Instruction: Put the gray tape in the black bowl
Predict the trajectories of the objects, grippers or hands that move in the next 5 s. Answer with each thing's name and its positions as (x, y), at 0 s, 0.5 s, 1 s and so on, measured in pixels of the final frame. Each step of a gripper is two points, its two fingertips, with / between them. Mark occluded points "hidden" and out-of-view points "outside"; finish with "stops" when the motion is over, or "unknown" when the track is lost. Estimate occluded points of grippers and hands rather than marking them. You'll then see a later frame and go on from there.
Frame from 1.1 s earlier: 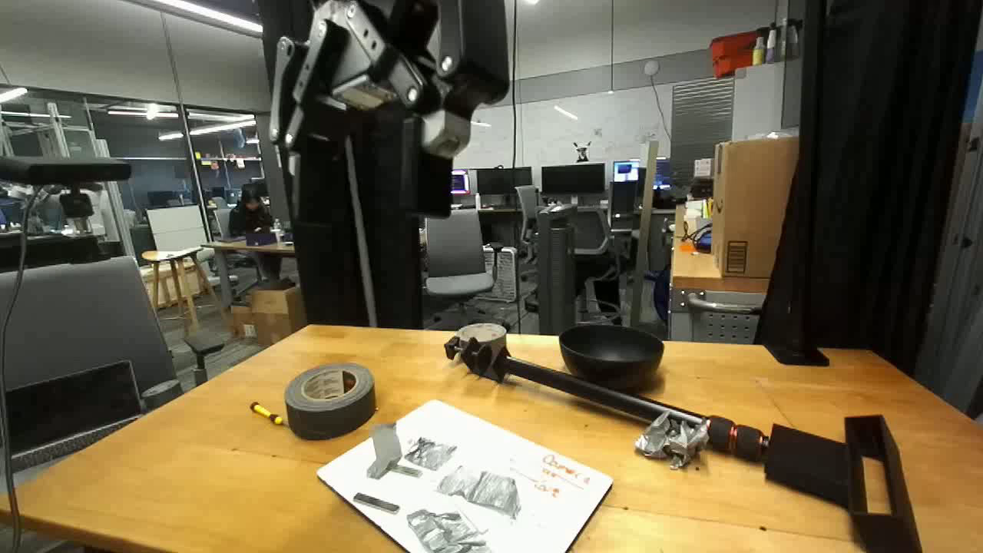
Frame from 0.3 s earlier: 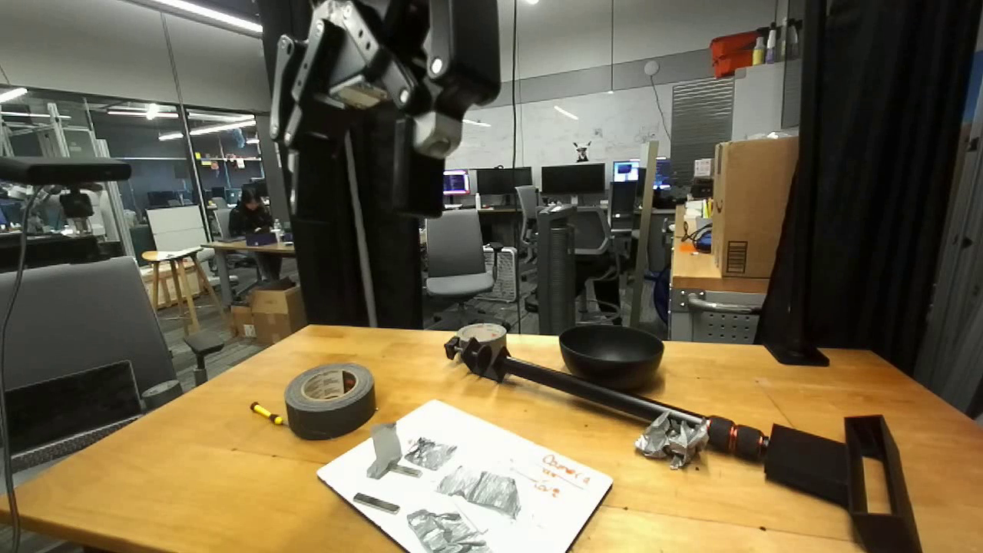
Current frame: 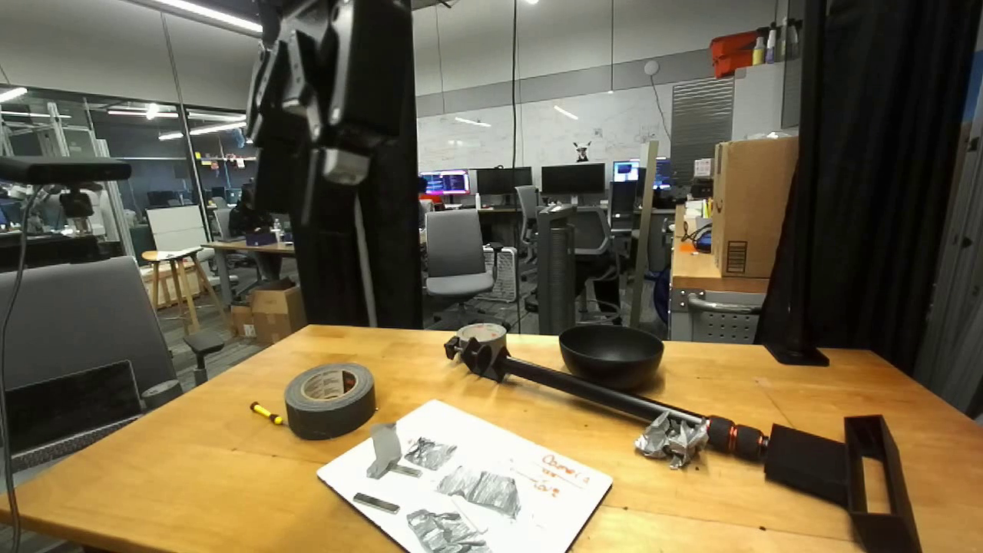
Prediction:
gripper: (334, 230)/(278, 215) (227, 227)/(235, 195) (256, 273)/(278, 239) (261, 334)/(288, 298) (270, 380)/(296, 343) (282, 406)/(308, 369) (299, 409)/(324, 376) (301, 419)/(328, 387) (295, 428)/(323, 395) (300, 429)/(316, 408) (304, 422)/(313, 411)

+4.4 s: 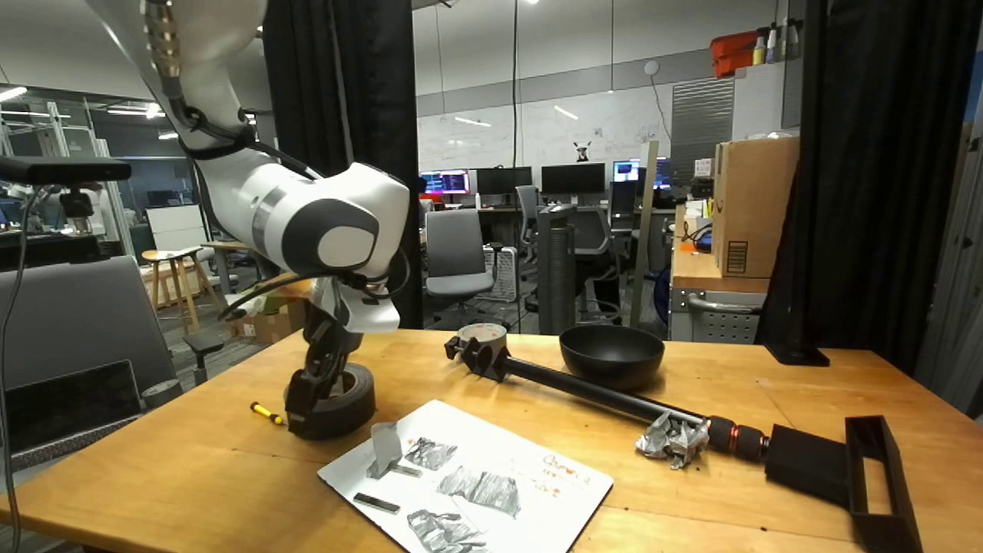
gray duct tape roll: (330, 401) (333, 387) (335, 373) (342, 354) (406, 269) (465, 256) (523, 253) (575, 258) (604, 298) (602, 317) (599, 329)
gripper: (298, 430)/(318, 406) (304, 422)/(313, 411) (303, 423)/(311, 412) (329, 370)/(334, 361) (397, 277)/(400, 271) (477, 214)/(476, 210) (527, 223)/(524, 219) (588, 266)/(585, 261) (612, 305)/(608, 300) (608, 329)/(605, 324) (607, 341)/(603, 335)

